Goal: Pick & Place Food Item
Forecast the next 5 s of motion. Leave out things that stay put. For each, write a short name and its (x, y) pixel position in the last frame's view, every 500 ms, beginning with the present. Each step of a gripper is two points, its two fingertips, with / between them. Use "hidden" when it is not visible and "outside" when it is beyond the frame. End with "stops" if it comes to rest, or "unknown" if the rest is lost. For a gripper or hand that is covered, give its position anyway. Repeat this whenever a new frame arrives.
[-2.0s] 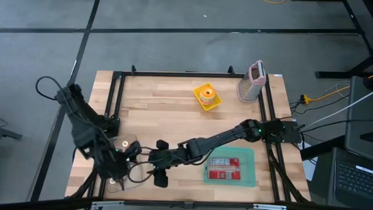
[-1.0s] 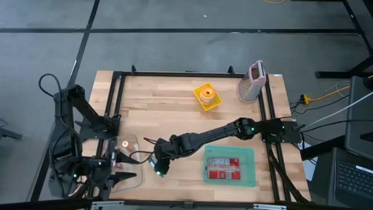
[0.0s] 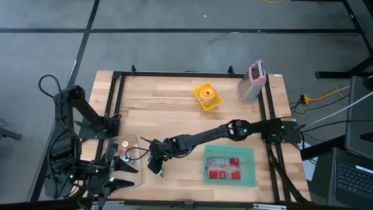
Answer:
green food coloring bottle: (156, 167) (163, 162) (164, 155) (162, 140) (157, 142) (154, 161) (147, 142) hidden (174, 149) (173, 151) (170, 153)
robot's left gripper: (138, 173)/(135, 183) (137, 175)/(134, 186) (137, 174)/(134, 185) (136, 166)/(135, 176) (138, 151)/(141, 160) (138, 147)/(141, 154) (131, 156)/(134, 162) (129, 157)/(131, 165) stops
robot's right gripper: (152, 163)/(156, 156) (158, 162)/(162, 156) (163, 156)/(165, 154) (152, 135)/(154, 131) (149, 142)/(152, 135) (154, 173)/(155, 165) (147, 134)/(150, 129) (173, 139)/(176, 136) (168, 141)/(172, 138) (163, 148)/(169, 140) (169, 137)/(165, 126)

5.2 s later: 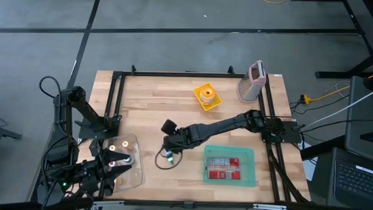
green food coloring bottle: (169, 154) (169, 154) (168, 153) (167, 152) (157, 159) hidden hidden hidden hidden hidden (214, 127)
robot's left gripper: (130, 157)/(132, 166) (130, 157)/(132, 166) (132, 154)/(134, 164) (138, 151)/(141, 161) (144, 153)/(146, 162) (144, 152)/(145, 161) (144, 155)/(145, 164) stops
robot's right gripper: (178, 133)/(170, 127) (174, 137)/(167, 137) (174, 150)/(167, 153) (171, 150)/(164, 153) (167, 146)/(162, 148) (148, 149)/(144, 146) (149, 165)/(149, 165) (150, 159)/(150, 159) (157, 149)/(157, 149) (170, 136)/(170, 136) (171, 128)/(171, 125)

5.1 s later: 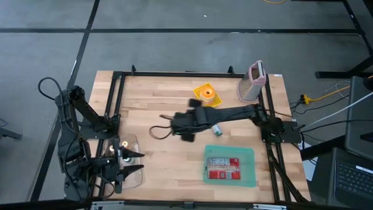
green food coloring bottle: (214, 127) hidden (214, 127) hidden hidden hidden (182, 135) (179, 151) (176, 156) (177, 160) (177, 160)
robot's left gripper: (144, 156)/(145, 165) (146, 149)/(147, 158) (159, 156)/(158, 164) (160, 149)/(159, 157) (160, 150)/(159, 158) (158, 149)/(156, 157) (152, 149)/(149, 156) (155, 149)/(152, 157) (164, 152)/(161, 159) (166, 152)/(163, 159) (169, 155)/(165, 162)
robot's right gripper: (185, 122)/(185, 118) (218, 115)/(221, 112) (220, 126)/(224, 122) (217, 129)/(222, 124) (217, 131)/(221, 127) (210, 129)/(212, 127) (185, 134)/(186, 131) (181, 158)/(181, 155) (178, 161)/(177, 158) (179, 166)/(178, 163) (179, 165)/(178, 162)

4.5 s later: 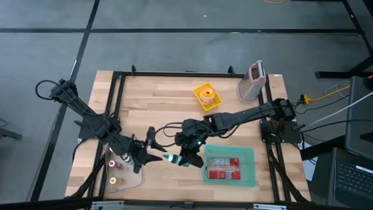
green food coloring bottle: (177, 160) (177, 160) (175, 159) (175, 160) (175, 159) (175, 159) (170, 162) (150, 166) hidden hidden hidden
robot's left gripper: (166, 152)/(163, 159) (169, 155)/(165, 162) (171, 154)/(168, 161) (172, 155)/(168, 163) (172, 155)/(168, 162) (171, 156)/(169, 160) (167, 157)/(165, 161) (149, 161)/(146, 165) (127, 160)/(125, 165) (123, 169)/(121, 174) (128, 174)/(127, 179)
robot's right gripper: (179, 166)/(178, 163) (179, 165)/(178, 162) (178, 165)/(177, 162) (178, 165)/(177, 162) (177, 164)/(177, 162) (177, 165)/(176, 162) (177, 163)/(175, 158) (176, 158)/(173, 151) stops

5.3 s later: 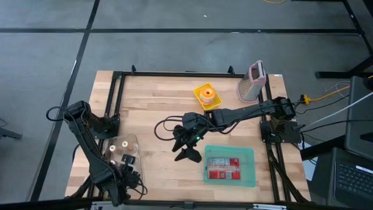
robot's left gripper: (130, 175)/(129, 179) (131, 173)/(130, 178) (132, 174)/(130, 179) (132, 174)/(130, 179) (132, 174)/(130, 180) (133, 176)/(130, 183) (140, 169)/(137, 177) (152, 170)/(148, 180) (94, 208)/outside outside (65, 193)/(53, 193)
robot's right gripper: (175, 161)/(172, 153) (175, 163)/(172, 155) (175, 163)/(172, 155) (175, 163)/(172, 155) (176, 166)/(173, 158) (176, 166)/(173, 158) (176, 166)/(173, 158) (177, 163)/(172, 154) (202, 190)/(193, 181) (203, 196)/(192, 186) (230, 191)/(216, 181)

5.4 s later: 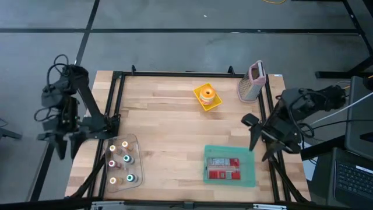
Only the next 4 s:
robot's left gripper: (72, 162)/(62, 164) (84, 168)/(77, 169) (100, 172)/(92, 173) (109, 167)/(101, 169) (118, 162)/(111, 165) (136, 146)/(131, 151) (141, 138)/(137, 144) stops
robot's right gripper: (262, 164)/(249, 156) (253, 158)/(243, 151) (232, 140)/(228, 130) (236, 136)/(233, 127) (236, 138)/(233, 129) (233, 136)/(231, 127) (234, 141)/(231, 133) (233, 139)/(230, 130) (237, 136)/(234, 127)

